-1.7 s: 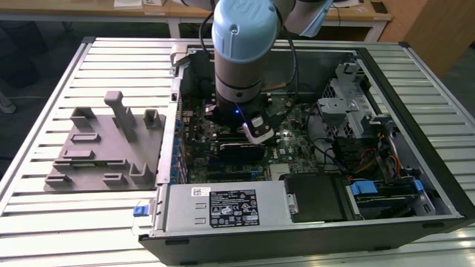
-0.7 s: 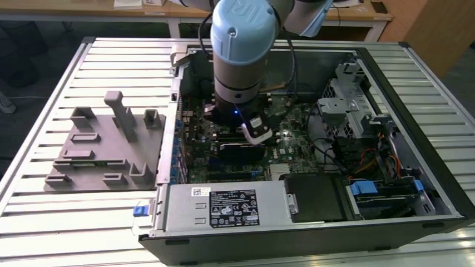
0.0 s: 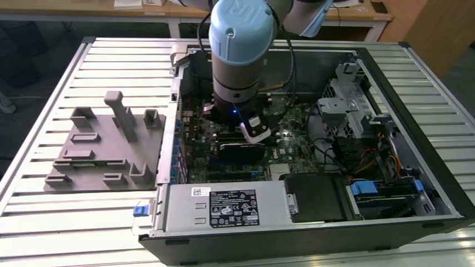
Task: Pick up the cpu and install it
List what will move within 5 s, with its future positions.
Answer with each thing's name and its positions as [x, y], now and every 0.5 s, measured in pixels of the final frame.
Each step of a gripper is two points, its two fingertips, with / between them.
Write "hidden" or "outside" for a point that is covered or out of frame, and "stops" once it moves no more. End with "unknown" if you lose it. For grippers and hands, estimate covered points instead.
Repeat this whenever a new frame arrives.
gripper: [232, 128]/[232, 128] [231, 128]/[231, 128] [231, 128]/[231, 128] [231, 127]/[231, 127] [231, 126]/[230, 126] [231, 121]/[231, 121] [231, 115]/[231, 115] [232, 113]/[232, 113] [234, 115]/[234, 115] [237, 117]/[237, 117] [241, 117]/[241, 117]

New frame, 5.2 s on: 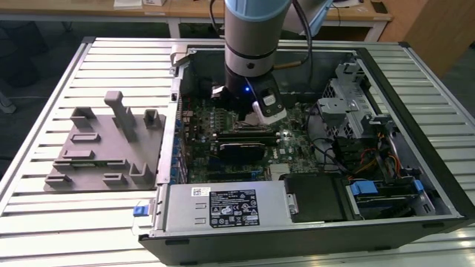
gripper: [242, 117]/[242, 117] [242, 120]/[242, 120] [243, 122]/[242, 122] [243, 124]/[242, 124] [241, 125]/[240, 125] [239, 128]/[239, 128] [239, 129]/[238, 129] [236, 129]/[236, 129] stops

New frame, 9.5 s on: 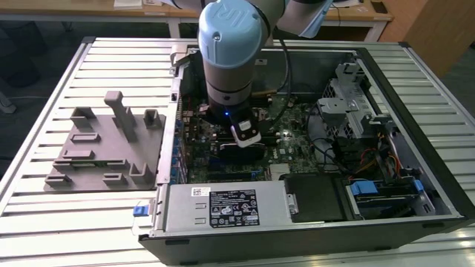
gripper: [229, 130]/[229, 130] [229, 127]/[229, 127] [229, 122]/[229, 122] [230, 119]/[229, 119] [230, 120]/[230, 120] [233, 120]/[233, 120] [234, 118]/[234, 118] [237, 117]/[236, 117] [240, 117]/[240, 117] [244, 117]/[244, 117] [246, 117]/[246, 117]

